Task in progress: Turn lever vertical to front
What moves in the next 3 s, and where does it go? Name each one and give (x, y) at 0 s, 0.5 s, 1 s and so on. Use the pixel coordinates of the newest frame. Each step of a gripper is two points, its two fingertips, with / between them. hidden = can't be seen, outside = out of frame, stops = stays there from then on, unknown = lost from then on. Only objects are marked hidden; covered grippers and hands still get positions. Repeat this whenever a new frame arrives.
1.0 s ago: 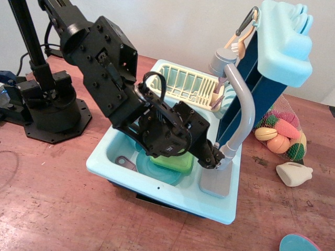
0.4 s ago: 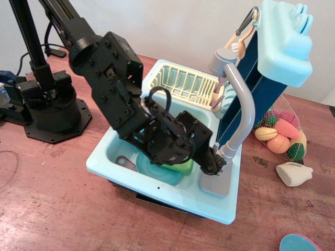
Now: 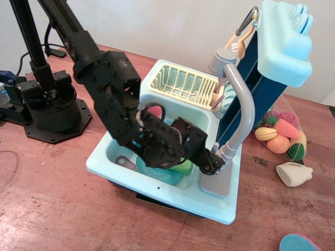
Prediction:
black robot gripper: (218, 172)/(222, 164) (200, 146)/(202, 138) (198, 155)/(202, 146) (203, 162)/(207, 153) stops

